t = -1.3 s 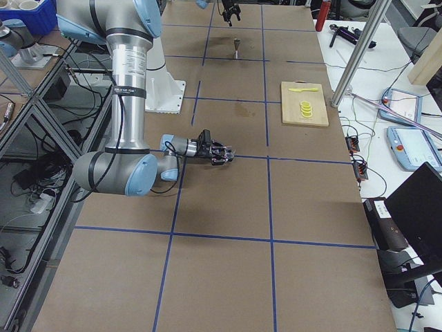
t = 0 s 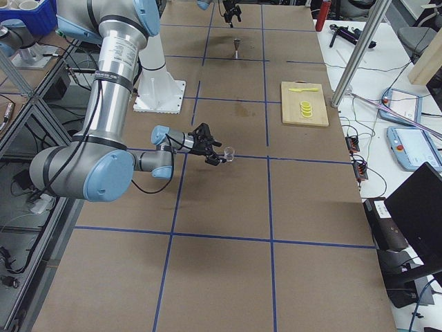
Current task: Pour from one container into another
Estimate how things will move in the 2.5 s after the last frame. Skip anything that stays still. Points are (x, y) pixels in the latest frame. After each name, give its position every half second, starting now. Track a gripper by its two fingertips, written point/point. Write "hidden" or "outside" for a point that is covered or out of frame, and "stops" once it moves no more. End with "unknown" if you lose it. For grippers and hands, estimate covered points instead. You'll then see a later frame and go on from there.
robot's left gripper: (240, 27)/(232, 32) (240, 26)/(233, 31) (242, 21)/(236, 26) (245, 10)/(239, 14) outside/(244, 0) outside
robot's right gripper: (222, 147)/(226, 161) (231, 165)/(235, 183) (252, 187)/(258, 209) (258, 187)/(262, 211) (256, 188)/(260, 212) (253, 190)/(257, 215)

